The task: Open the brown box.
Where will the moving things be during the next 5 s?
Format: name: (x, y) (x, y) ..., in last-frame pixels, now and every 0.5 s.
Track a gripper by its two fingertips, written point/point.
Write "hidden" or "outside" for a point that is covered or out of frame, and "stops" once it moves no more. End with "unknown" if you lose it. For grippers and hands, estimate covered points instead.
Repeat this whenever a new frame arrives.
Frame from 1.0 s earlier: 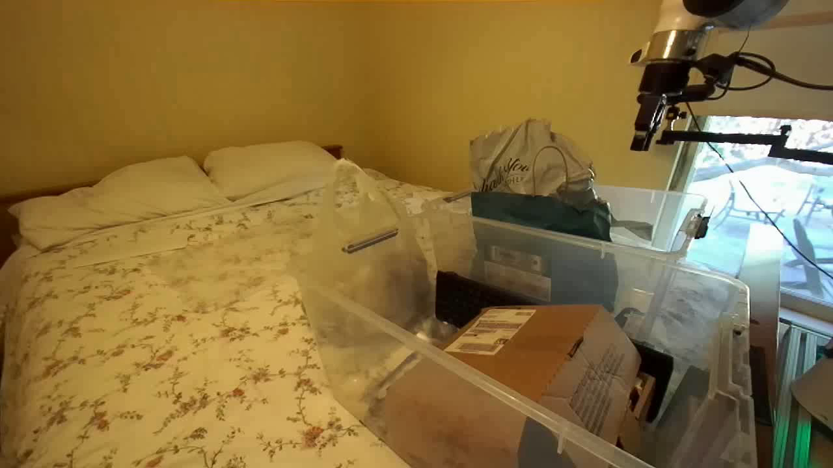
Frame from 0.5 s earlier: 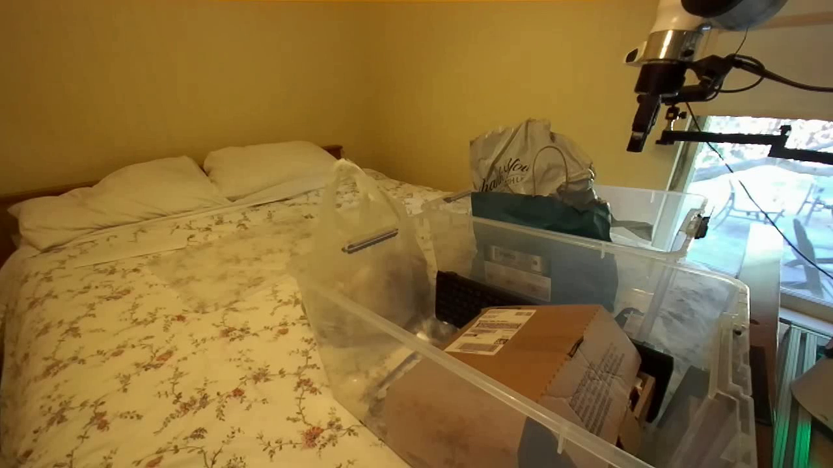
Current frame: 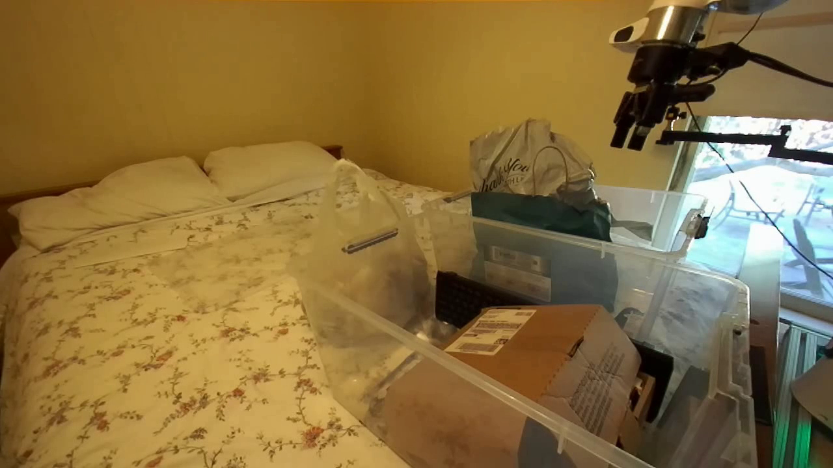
gripper: (617, 147)/(632, 150) (612, 150)/(648, 157) (603, 156)/(651, 165) (614, 200)/(692, 216) (612, 221)/(696, 238) (591, 262)/(675, 287) (564, 310)/(641, 340) (553, 317)/(626, 349) (524, 333)/(586, 368) (494, 284)/(545, 324) (467, 252)/(514, 297)

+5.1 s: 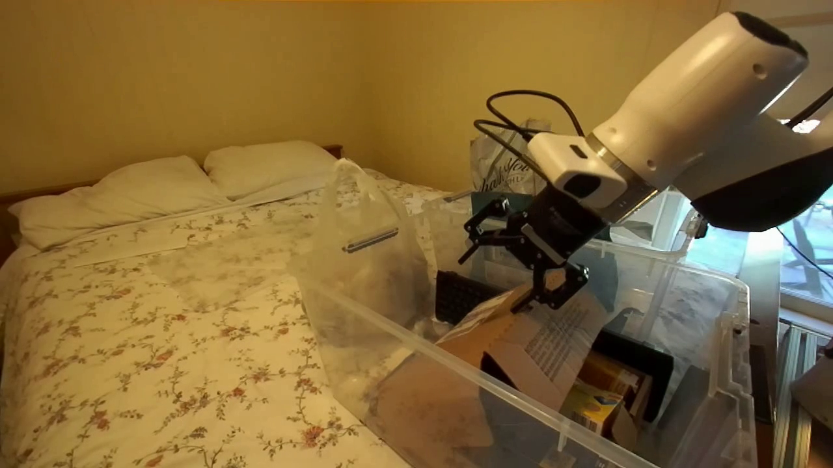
brown cardboard box: (510, 386) (510, 386) (510, 389) (510, 391) (510, 390) (506, 389) (498, 384) (486, 377) stops
gripper: (463, 262)/(510, 306) (428, 235)/(470, 287) (481, 302)/(537, 349) (507, 347)/(574, 389) (483, 304)/(538, 345) (461, 288)/(509, 332) (401, 261)/(439, 308) (361, 240)/(392, 288) (359, 241)/(386, 286) (354, 253)/(378, 299) (414, 241)/(438, 294)

